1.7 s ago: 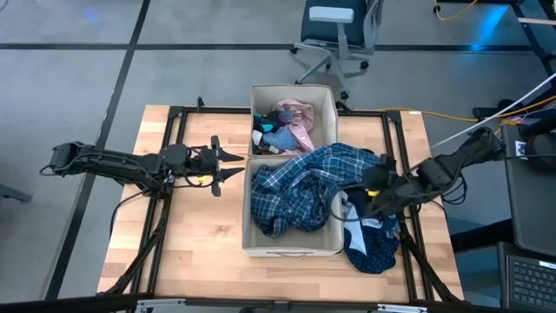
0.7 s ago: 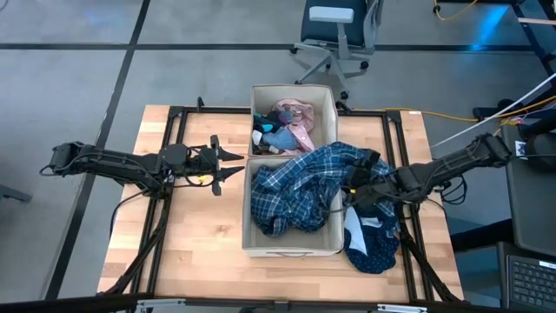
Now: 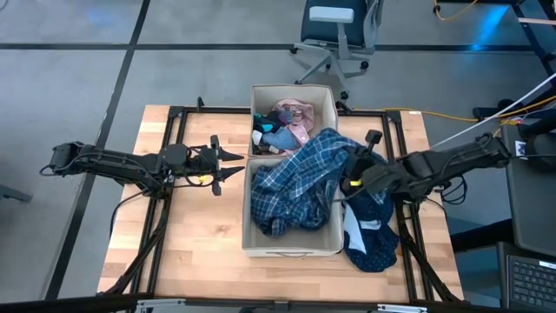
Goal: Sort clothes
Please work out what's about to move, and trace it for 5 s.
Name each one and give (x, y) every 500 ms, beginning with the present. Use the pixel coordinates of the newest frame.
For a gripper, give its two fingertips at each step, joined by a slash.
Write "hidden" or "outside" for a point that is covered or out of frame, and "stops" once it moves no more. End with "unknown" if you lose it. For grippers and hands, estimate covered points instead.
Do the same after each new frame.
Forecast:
blue plaid garment: (303, 182) (296, 180) (288, 178) (279, 181) (282, 196) (289, 208) stops
robot's right gripper: (339, 146)/(339, 146) (319, 146)/(319, 145) (300, 148)/(301, 147) (281, 154)/(282, 152) (285, 166)/(286, 165) (298, 191)/(298, 190) (302, 193)/(302, 188) (296, 191)/(296, 176) (292, 198)/(292, 187) (291, 202)/(291, 191) (322, 201)/(322, 188)

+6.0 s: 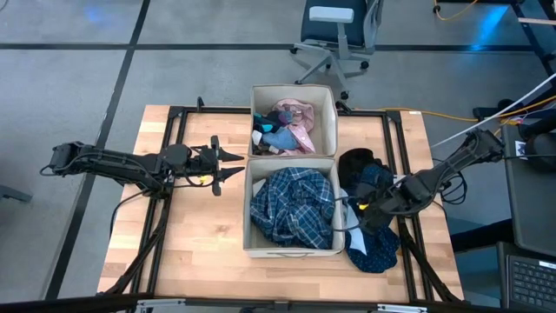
navy polka-dot garment: (372, 226) (372, 226) (372, 226) (373, 226) (374, 227) (372, 221) (365, 197) (355, 173) (331, 158) (314, 152) (289, 155)
light blue cloth: (355, 225) (355, 225) (357, 223) (360, 221) (363, 219) (359, 212) (352, 189) (345, 168) (330, 172) (334, 182) (299, 171)
robot's right gripper: (355, 213)/(358, 203) (360, 223)/(364, 213) (354, 207)/(359, 197) (359, 196)/(364, 186) (359, 200)/(362, 195) (361, 183)/(361, 183) (358, 153)/(358, 153) (362, 129)/(362, 129) (344, 125)/(344, 125) (347, 112)/(348, 111) (301, 115)/(301, 114)

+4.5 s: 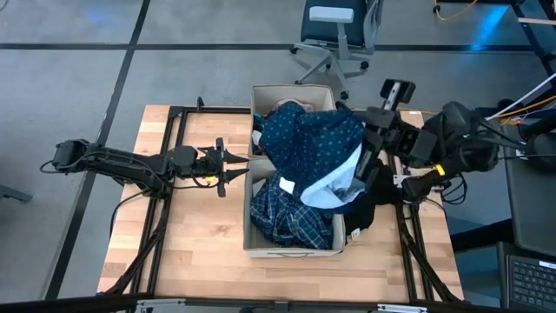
navy polka-dot garment: (314, 152) (289, 155) (286, 165) (285, 173) (286, 175) (287, 175) (289, 180) (291, 184) stops
light blue cloth: (334, 182) (299, 171) (290, 194) (284, 209) stops
robot's right gripper: (347, 112)/(348, 111) (301, 115)/(301, 114) (296, 167)/(296, 167) (296, 191)/(296, 188) (301, 199)/(298, 187) (292, 175)/(291, 162) (289, 197)/(288, 186) (293, 199)/(292, 187) (341, 201)/(342, 189) (357, 205)/(360, 195) (349, 206)/(352, 197)

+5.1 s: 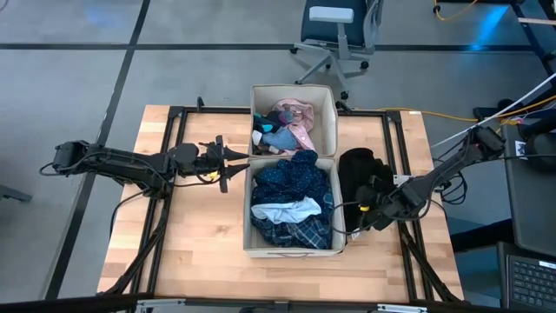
black garment: (363, 186) (365, 184) (363, 184) (362, 180) (362, 181) (365, 186) (366, 187) (368, 184) (369, 180) (368, 180) (361, 173)
robot's right gripper: (348, 206)/(351, 197) (349, 201)/(351, 197) (350, 186)/(351, 185) (366, 149)/(367, 149) (360, 145)/(361, 145) (354, 198)/(354, 197) (343, 216)/(345, 208) (335, 226)/(339, 210) (340, 209)/(343, 202) (351, 185)/(352, 184) (354, 146)/(355, 145)

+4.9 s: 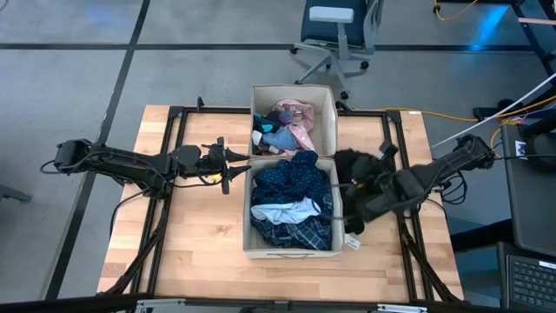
black garment: (362, 183) (357, 136) (326, 103) (296, 106) (295, 117) stops
robot's right gripper: (354, 156)/(354, 155) (364, 101)/(365, 101) (334, 61)/(335, 59) (300, 59)/(301, 58) (291, 93)/(291, 92) (289, 115)/(292, 105) (332, 101)/(341, 87) (339, 114)/(346, 103) (332, 88)/(342, 78) (327, 96)/(335, 85) (328, 103)/(334, 95)

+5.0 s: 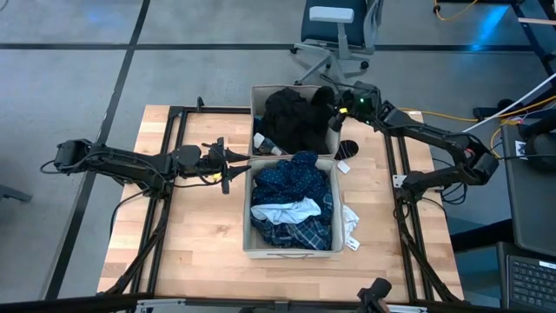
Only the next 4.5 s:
white sock with tag: (349, 225) (349, 225) (349, 225) (349, 225) (349, 225) (349, 225) (349, 225) (349, 225) (349, 224) (354, 202)
robot's right gripper: (328, 103)/(334, 95) (333, 94)/(333, 94) (310, 119)/(310, 118) (316, 132)/(319, 122) (354, 164)/(359, 149) (360, 211)/(363, 197) (345, 227)/(348, 212) (344, 228)/(346, 218) (350, 223)/(350, 222) (358, 205)/(358, 204)

